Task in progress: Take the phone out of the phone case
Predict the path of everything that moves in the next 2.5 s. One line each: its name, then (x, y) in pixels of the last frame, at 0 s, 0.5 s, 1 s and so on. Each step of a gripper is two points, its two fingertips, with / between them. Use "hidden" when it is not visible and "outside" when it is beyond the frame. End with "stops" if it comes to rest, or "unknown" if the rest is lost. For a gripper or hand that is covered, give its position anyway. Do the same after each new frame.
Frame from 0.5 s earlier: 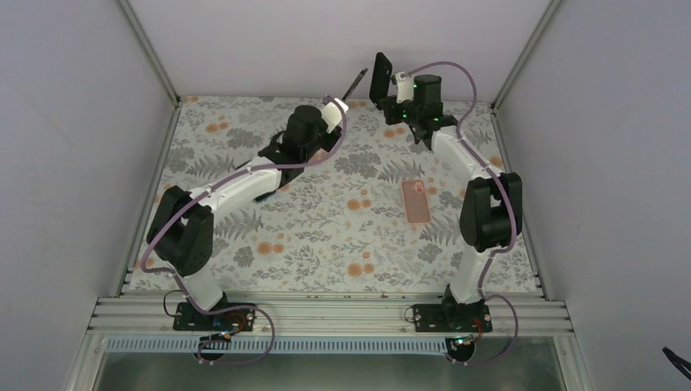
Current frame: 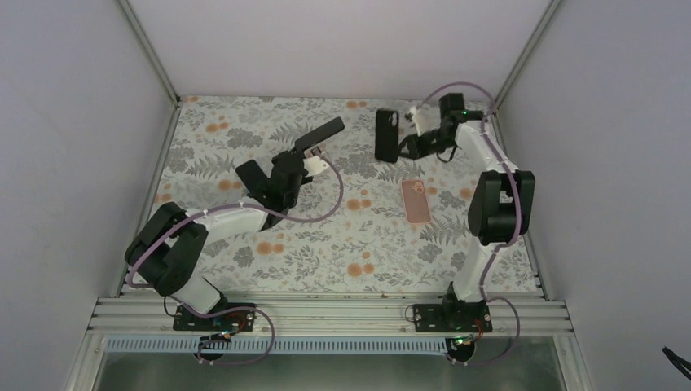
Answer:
black phone: (320, 134) (321, 172) (324, 193) (330, 202) (332, 206) (333, 207)
black phone case: (387, 135) (373, 186) (372, 197) stops
left gripper: (299, 143)/(304, 150) (299, 174)/(303, 182) (302, 190)/(306, 197) (303, 197)/(316, 198) (336, 203)/(326, 228) (321, 176)/(335, 183)
right gripper: (395, 154)/(397, 148) (385, 200)/(385, 193) (384, 208)/(384, 201) (387, 203)/(389, 193) (407, 194)/(392, 182) (416, 197)/(396, 177)

